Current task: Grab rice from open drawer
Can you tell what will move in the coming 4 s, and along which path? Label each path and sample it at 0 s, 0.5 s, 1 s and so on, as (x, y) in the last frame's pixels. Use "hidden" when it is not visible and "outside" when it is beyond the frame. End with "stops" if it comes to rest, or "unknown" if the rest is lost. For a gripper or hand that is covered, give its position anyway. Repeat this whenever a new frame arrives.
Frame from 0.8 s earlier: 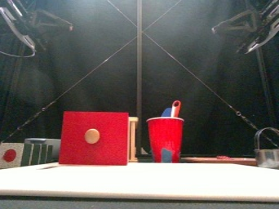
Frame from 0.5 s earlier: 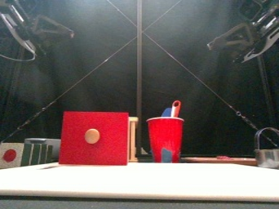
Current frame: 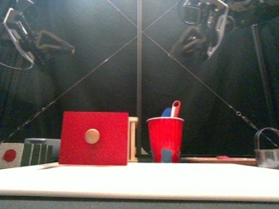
robot's left gripper: (59, 44) (59, 59) (58, 68) (56, 71) stops
robot's right gripper: (185, 45) (146, 69) (117, 92) (107, 104) (105, 111) (101, 118) (101, 129) (103, 136) (104, 138)

